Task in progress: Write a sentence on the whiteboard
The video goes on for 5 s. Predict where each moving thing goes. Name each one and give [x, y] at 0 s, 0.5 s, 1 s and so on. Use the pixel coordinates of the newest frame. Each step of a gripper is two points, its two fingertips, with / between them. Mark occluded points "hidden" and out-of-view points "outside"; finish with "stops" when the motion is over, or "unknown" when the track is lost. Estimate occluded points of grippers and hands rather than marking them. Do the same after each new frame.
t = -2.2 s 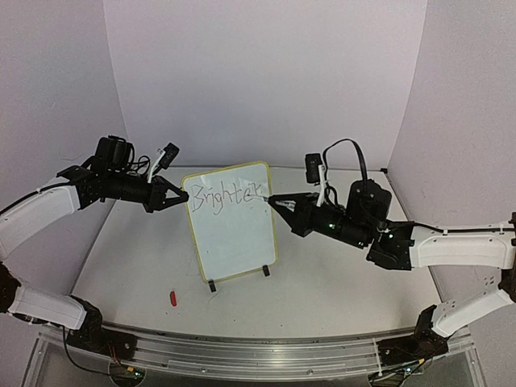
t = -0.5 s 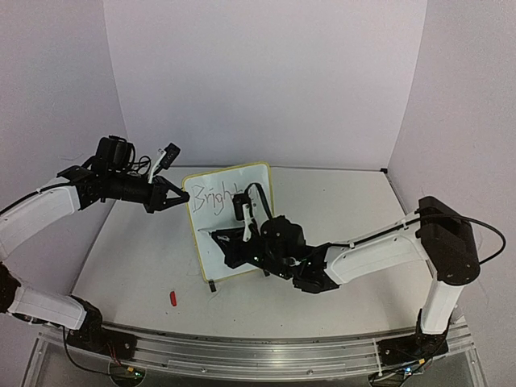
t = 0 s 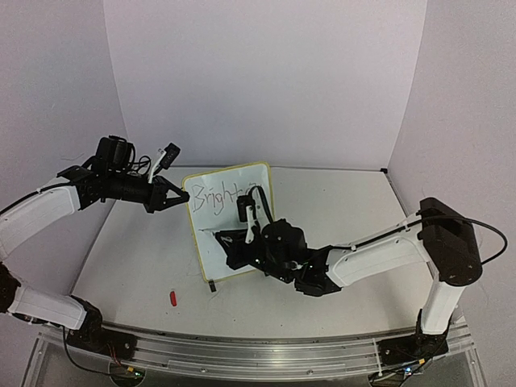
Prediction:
white marker pen: [218, 235] [224, 233] [215, 221] [217, 226] [219, 233] [220, 239] [222, 243] [229, 234] stops
right gripper: [215, 232]/[214, 236] [222, 230]/[221, 234] [213, 219]/[212, 223] [215, 223]/[214, 228] [217, 230]/[216, 234] [219, 236]/[218, 240] [220, 241]/[219, 245] [227, 231]/[227, 236] [227, 231]/[226, 235] [226, 233]/[225, 237] [227, 234]/[227, 239]

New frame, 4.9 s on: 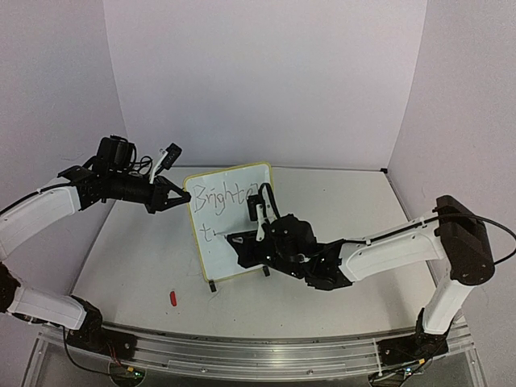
white marker pen: [229, 237] [229, 234] [228, 228] [228, 230] [234, 232] [239, 234] [239, 237] [238, 234] [237, 233] [242, 232] [244, 233]
right gripper: [227, 235]/[227, 239] [227, 231]/[227, 235] [226, 226]/[225, 230] [226, 226]/[225, 231] [233, 229]/[232, 234] [237, 232]/[237, 236] [238, 234]/[238, 238] [237, 232]/[237, 236] [236, 229]/[236, 234] [240, 228]/[240, 233] [243, 231]/[242, 235]

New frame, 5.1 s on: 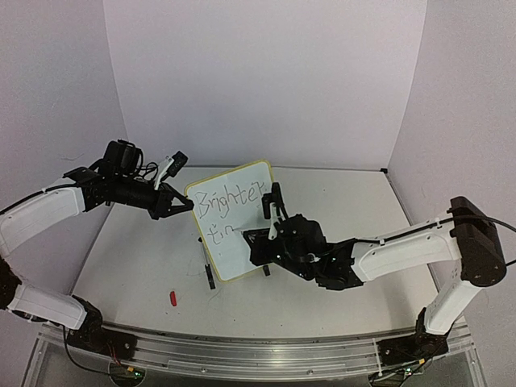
white marker pen: [244, 234] [244, 234] [245, 232] [248, 233] [250, 234] [253, 232] [253, 228] stops
right gripper: [244, 231]/[243, 235] [244, 231]/[243, 235] [244, 229]/[244, 234] [247, 230]/[246, 235] [249, 231]/[249, 236] [252, 229]/[251, 233] [252, 226]/[251, 230] stops

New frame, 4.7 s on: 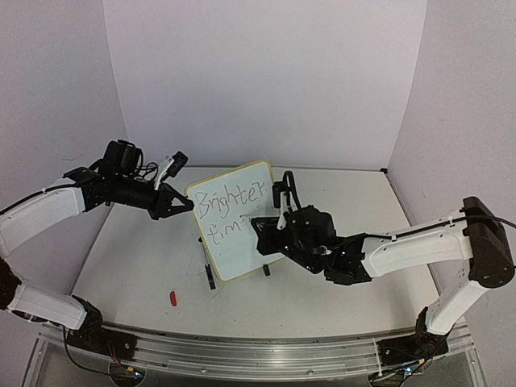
white marker pen: [252, 221] [253, 226] [254, 230] [259, 229] [264, 224] [263, 219] [261, 221] [260, 223] [264, 225] [266, 229] [263, 232]
right gripper: [252, 219]/[251, 223] [253, 224]/[252, 228] [254, 227]/[253, 231] [259, 226]/[258, 230] [263, 222]/[262, 226] [262, 217]/[261, 221] [259, 218]/[259, 223] [259, 221]/[258, 225] [262, 223]/[262, 227] [264, 226]/[264, 231] [261, 230]/[260, 234]

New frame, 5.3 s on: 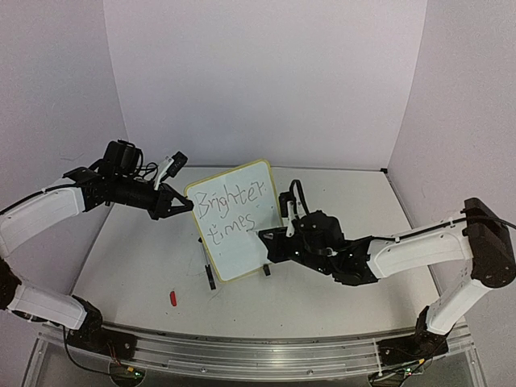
white marker pen: [260, 234] [256, 234] [233, 266] [233, 264] [233, 262] [233, 266] [235, 266] [237, 262] [237, 263] stops
right gripper: [259, 231]/[258, 235] [253, 231]/[253, 236] [231, 264]/[231, 268] [231, 262]/[231, 266] [231, 260]/[231, 264] [231, 264]/[231, 268] [234, 263]/[234, 267] [235, 260]/[235, 264] [236, 260]/[236, 264] stops

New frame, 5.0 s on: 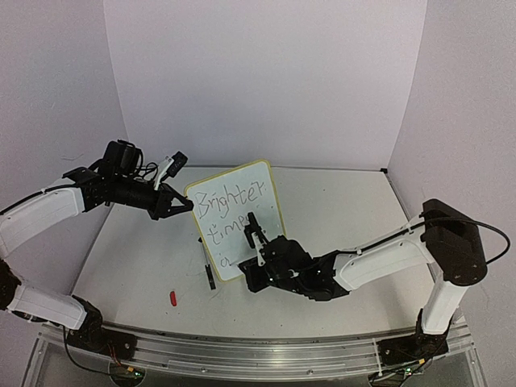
white marker pen: [239, 266] [245, 257] [237, 252] [237, 258] [239, 267] [240, 263] [242, 259] [245, 263] [247, 261] stops
right gripper: [238, 264]/[238, 268] [244, 255]/[244, 259] [235, 248]/[235, 252] [236, 256]/[236, 260] [239, 264]/[239, 268] [239, 260]/[239, 264] [241, 257]/[241, 261] [244, 260]/[244, 264] [246, 258]/[246, 262] [247, 256]/[247, 260] [249, 255]/[248, 259]

